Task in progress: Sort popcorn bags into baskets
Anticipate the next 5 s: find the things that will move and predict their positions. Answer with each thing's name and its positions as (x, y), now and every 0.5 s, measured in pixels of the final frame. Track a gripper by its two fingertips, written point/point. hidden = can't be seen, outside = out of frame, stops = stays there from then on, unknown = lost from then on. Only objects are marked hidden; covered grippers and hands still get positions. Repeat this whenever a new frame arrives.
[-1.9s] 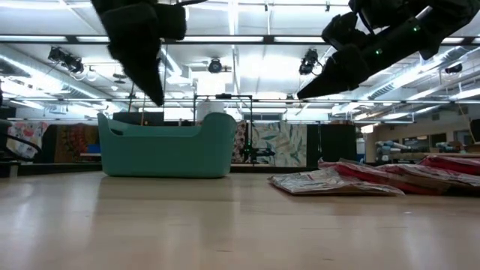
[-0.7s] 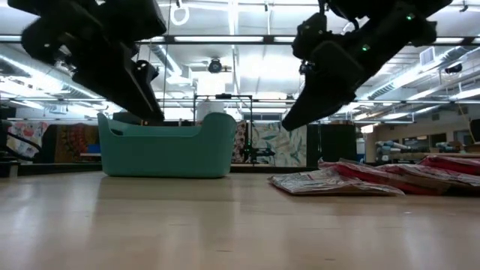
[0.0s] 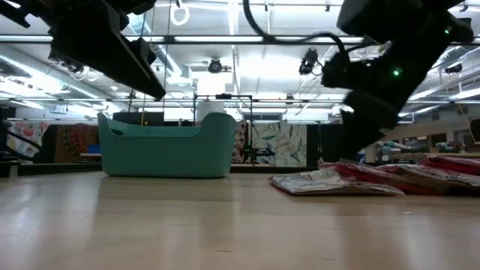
red wrapped popcorn bag: (334, 183) (268, 194) (216, 202) (199, 203) (189, 198) (179, 194) (169, 176) (159, 131) (150, 93) hidden hidden
red wrapped popcorn bag: (384, 178) (343, 180) (305, 182) (282, 184) (283, 186) (284, 187) stops
robot's left gripper: (165, 96)/(153, 88) (169, 92)/(160, 83) (171, 102)/(158, 94) (188, 141)/(168, 137) (206, 180)/(185, 178) (197, 199)/(184, 203) (156, 136)/(155, 135) (142, 71)/(142, 71) (164, 89)/(164, 89) (175, 116)/(175, 116) (179, 112)/(178, 113)
robot's right gripper: (334, 163)/(338, 159) (316, 179)/(318, 178) (233, 166)/(234, 167) (277, 94)/(276, 96) (306, 111)/(304, 111) (307, 113)/(305, 113) (311, 114)/(308, 113) (308, 113)/(306, 111) (297, 102)/(295, 101) (291, 94)/(289, 95) (288, 91)/(286, 93)

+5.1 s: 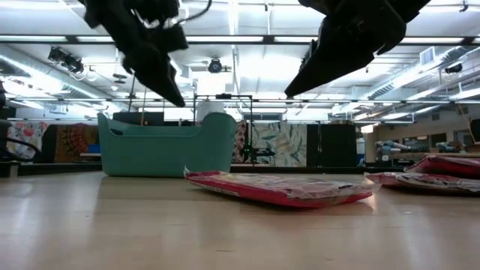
red wrapped popcorn bag: (281, 189) (281, 189) (280, 189) (211, 186) (201, 184) (201, 184) (201, 184) (190, 180) (173, 160) (163, 92) hidden
robot's left gripper: (183, 106)/(181, 105) (172, 100)/(164, 101) (151, 132)/(135, 138) (140, 116)/(119, 117) (149, 120)/(123, 120) (160, 125)/(124, 125) (176, 160)/(148, 181) (175, 184)/(158, 197) (141, 154)/(140, 154) (142, 72)/(142, 72) (160, 120)/(159, 122)
robot's right gripper: (289, 93)/(288, 94) (306, 122)/(304, 121) (306, 178)/(300, 175) (229, 166)/(230, 160) (258, 110)/(257, 108) (303, 145)/(300, 137) (304, 149)/(301, 141) (304, 145)/(300, 137) (305, 144)/(300, 137) (300, 140)/(298, 132) (298, 138)/(295, 130)

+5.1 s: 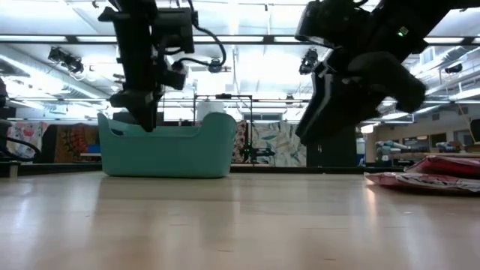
red wrapped popcorn bag: (429, 182) (429, 182) (429, 182) (317, 182) (246, 182) (246, 182) (231, 182) (165, 180) (99, 178) (83, 176) (93, 175)
red wrapped popcorn bag: (459, 167) (459, 167) (459, 167) (356, 176) (305, 181) stops
robot's left gripper: (153, 128)/(150, 132) (185, 82)/(183, 83) (180, 74)/(174, 70) (181, 64)/(174, 57) (177, 80)/(167, 72) (221, 124)/(219, 123) (213, 191)/(210, 199) (138, 146)/(127, 148) (131, 154)/(136, 156) (115, 181)/(118, 190) (99, 188)/(93, 192)
robot's right gripper: (303, 142)/(299, 135) (381, 139)/(372, 138) outside/(475, 142) (393, 176)/(384, 174) (306, 119)/(301, 125) (385, 170)/(378, 167) (386, 165)/(378, 161) (383, 162)/(375, 159) (373, 157)/(367, 154) (367, 153)/(360, 151) (367, 153)/(360, 151)

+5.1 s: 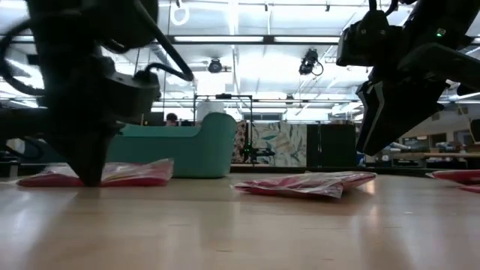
red wrapped popcorn bag: (95, 175) (96, 176) (98, 177) (99, 178) (100, 178) (107, 165) (124, 127) (137, 131) (151, 134) (156, 136) (156, 136)
robot's left gripper: (90, 189)/(88, 191) (98, 155)/(97, 155) (99, 153)/(99, 153) (107, 163)/(92, 174) (105, 178)/(90, 191) (94, 165)/(93, 166) (115, 101)/(115, 101) (145, 58)/(145, 58) (159, 109)/(158, 112) (166, 93)/(162, 100) (142, 108)/(130, 109)
robot's right gripper: (367, 153)/(360, 151) (367, 153)/(360, 151) (287, 110)/(283, 110) (272, 127)/(271, 127) (272, 125)/(270, 126) (272, 125)/(270, 126) (274, 126)/(271, 127) (272, 125)/(270, 126) (271, 124)/(269, 124) (313, 145)/(308, 144) (358, 170)/(353, 165)

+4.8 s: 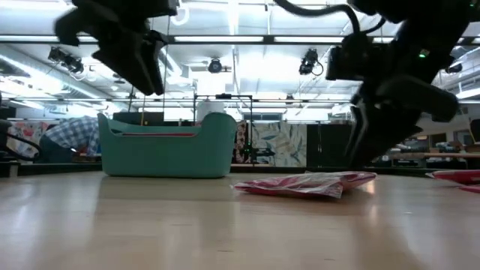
red wrapped popcorn bag: (306, 184) (301, 185) (208, 181) (208, 181) (208, 181) (208, 181) (208, 181) (208, 178) (147, 156) (150, 132) (140, 83)
robot's left gripper: (161, 94)/(152, 96) (123, 102)/(106, 99) (123, 86)/(105, 77) (138, 109)/(125, 104) (181, 118)/(176, 115) (231, 130)/(238, 133) (221, 177)/(225, 195) (200, 198)/(200, 204) (152, 157)/(151, 158) (150, 122)/(149, 123) (144, 74)/(144, 74)
robot's right gripper: (352, 168)/(348, 163) (306, 179)/(302, 174) (181, 142)/(189, 142) (260, 98)/(262, 95) (306, 123)/(308, 116) (302, 114)/(306, 107) (304, 113)/(307, 106) stops

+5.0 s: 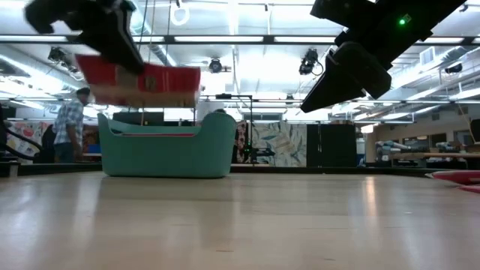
red wrapped popcorn bag: (140, 83) (138, 104) (157, 124) (158, 131) stops
red wrapped popcorn bag: (467, 177) (467, 177) (467, 177) (467, 177) (467, 177) (465, 180) (373, 183) (305, 184) (299, 184) stops
red wrapped popcorn bag: (475, 189) (475, 189) (475, 189) (475, 189) (475, 189) (473, 190) (443, 198) (424, 203) stops
robot's left gripper: (144, 74)/(144, 74) (140, 98)/(140, 99) (159, 118)/(158, 121) (179, 94)/(178, 99) (175, 78)/(171, 74) (156, 63)/(147, 53) (157, 31)/(145, 15) (176, 68)/(167, 60) (225, 123)/(219, 126) (272, 148)/(266, 163) (264, 180)/(256, 195)
robot's right gripper: (304, 109)/(307, 103) (299, 105)/(302, 99) (304, 114)/(307, 107) (327, 128)/(326, 121) (471, 140)/(464, 134) outside (363, 147)/(361, 155) (351, 129)/(346, 136) (396, 160)/(391, 162) (406, 120)/(403, 123) (393, 110)/(391, 113)

